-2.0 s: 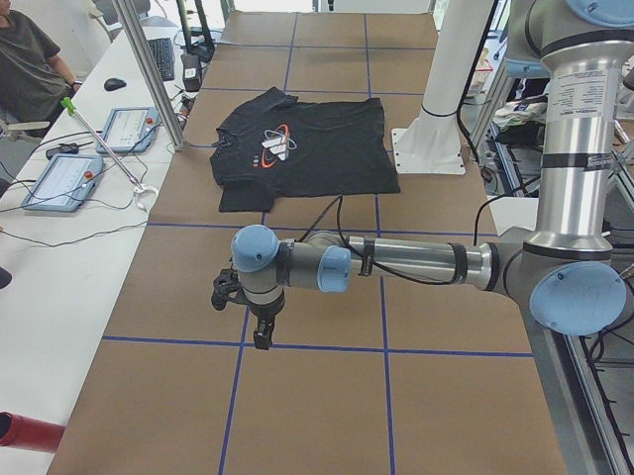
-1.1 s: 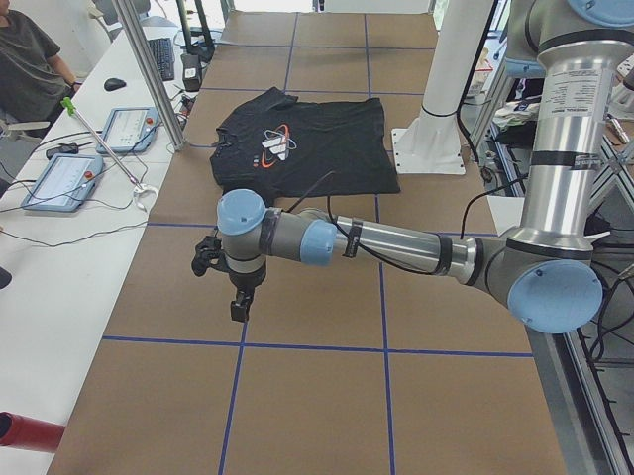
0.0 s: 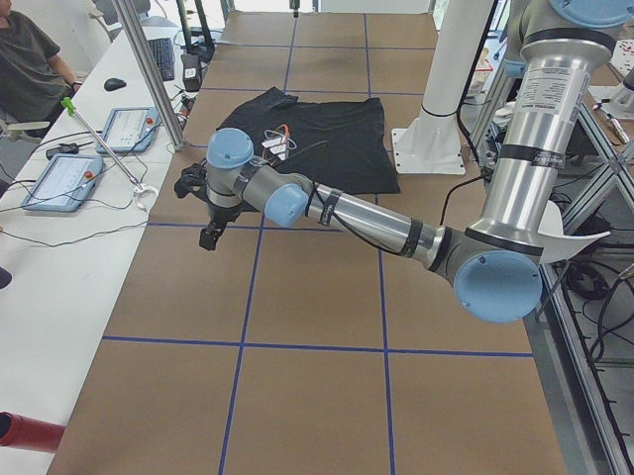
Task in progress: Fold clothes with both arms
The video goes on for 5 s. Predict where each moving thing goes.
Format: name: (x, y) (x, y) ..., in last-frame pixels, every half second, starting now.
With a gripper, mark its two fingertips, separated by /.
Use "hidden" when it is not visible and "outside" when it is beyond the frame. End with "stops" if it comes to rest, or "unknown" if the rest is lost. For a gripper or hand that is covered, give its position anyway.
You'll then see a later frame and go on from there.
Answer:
robot's left gripper: (211, 247)/(231, 222) (218, 233)/(233, 207) (222, 227)/(234, 201) (220, 224)/(232, 197) stops
robot's right gripper: (298, 17)/(294, 9) (283, 41)/(278, 34) (277, 67)/(274, 61) (276, 81)/(273, 75) (277, 88)/(275, 83) (278, 91)/(276, 86) (278, 91)/(276, 87) (277, 91)/(276, 87) (277, 90)/(277, 89) (275, 89)/(275, 89) (268, 86)/(268, 86)

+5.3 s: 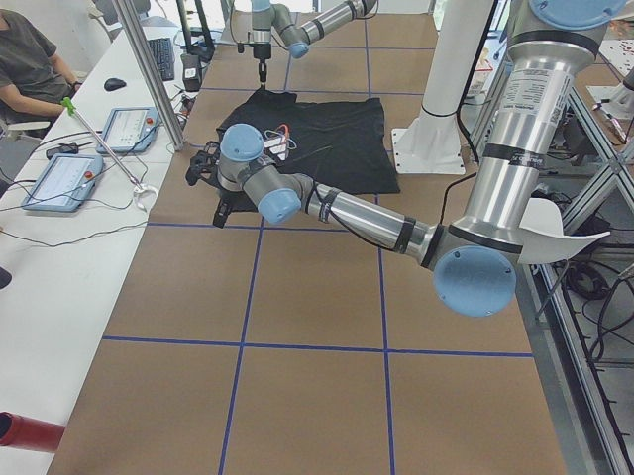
robot's left gripper: (220, 222)/(233, 196) (222, 225)/(234, 199) (222, 227)/(234, 201) (219, 226)/(232, 200) (204, 221)/(215, 195) (210, 209)/(219, 185) (213, 205)/(220, 185) (216, 210)/(221, 193) (217, 215)/(222, 199) stops
robot's right gripper: (264, 90)/(264, 90) (262, 108)/(262, 107) (260, 110)/(260, 110) (256, 110)/(257, 105) (250, 100)/(253, 95) (250, 96)/(253, 92) stops

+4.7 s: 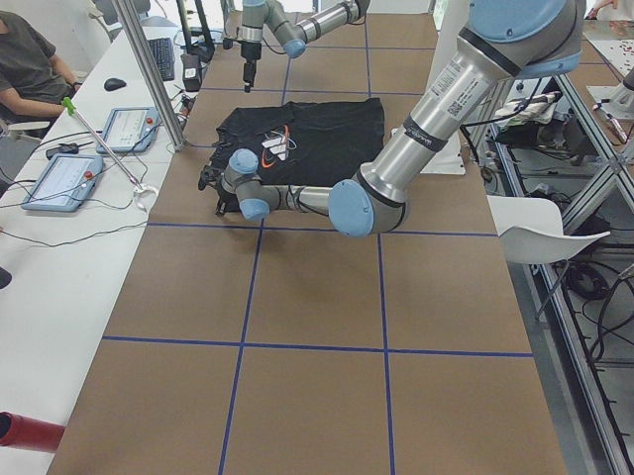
robot's left gripper: (218, 213)/(222, 201) (220, 212)/(223, 201) (221, 210)/(223, 202) (221, 205)/(222, 204) (221, 192)/(221, 192) (231, 164)/(231, 164) (258, 148)/(258, 147) (249, 153)/(249, 152) (246, 151)/(246, 151) (250, 147)/(250, 147) (250, 152)/(250, 136)

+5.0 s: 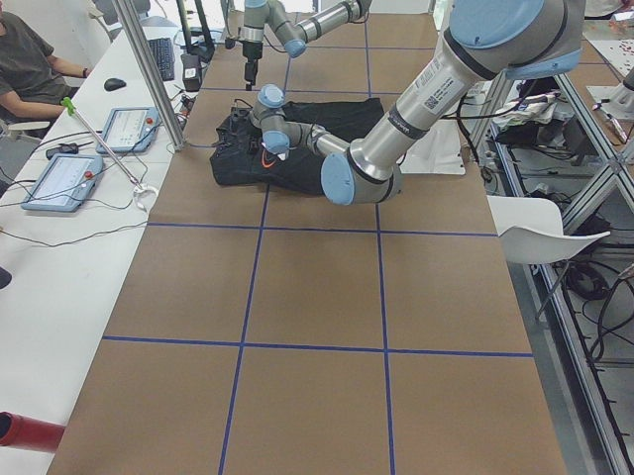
robot's left gripper: (250, 152)/(250, 135) (232, 155)/(234, 135) (231, 176)/(234, 156) (240, 182)/(244, 161) (253, 180)/(256, 162) (255, 176)/(256, 169) (262, 165)/(262, 165) (270, 159)/(271, 158) (283, 159)/(283, 158) (290, 166)/(294, 150) (300, 159)/(305, 138)

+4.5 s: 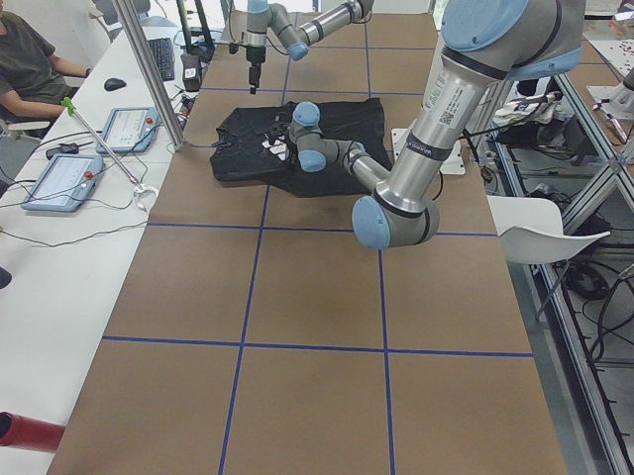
robot's left gripper: (290, 165)/(293, 151) (299, 160)/(304, 140) (314, 158)/(317, 136) (326, 169)/(326, 145) (352, 183)/(349, 159) (383, 188)/(378, 165) (395, 193)/(389, 171) (400, 193)/(394, 174) (398, 191)/(394, 176) (398, 187)/(395, 178) (397, 182)/(396, 181)
robot's right gripper: (254, 94)/(257, 88) (257, 91)/(260, 86) (277, 84)/(279, 80) (299, 77)/(302, 74) (325, 81)/(327, 77) (336, 84)/(337, 80) stops

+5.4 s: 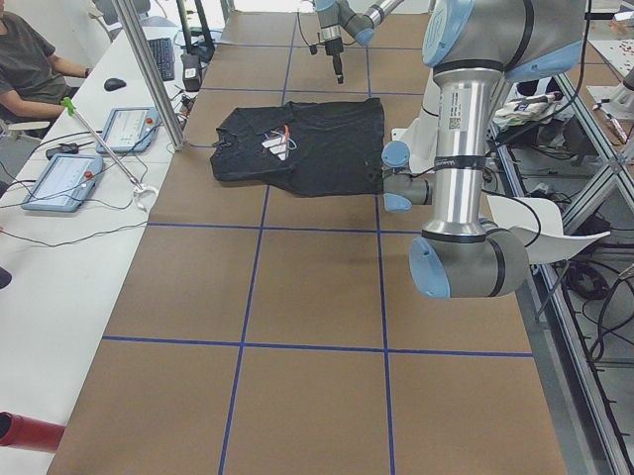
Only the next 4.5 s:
robot's left gripper: (396, 182)/(396, 181) (396, 180)/(396, 179) (397, 176)/(397, 175) (400, 171)/(400, 170) stops
robot's right gripper: (343, 84)/(344, 80) (354, 93)/(354, 89) (364, 97)/(363, 91) (369, 99)/(368, 92) (375, 101)/(374, 94) (376, 102)/(375, 95) (376, 103)/(375, 98) stops

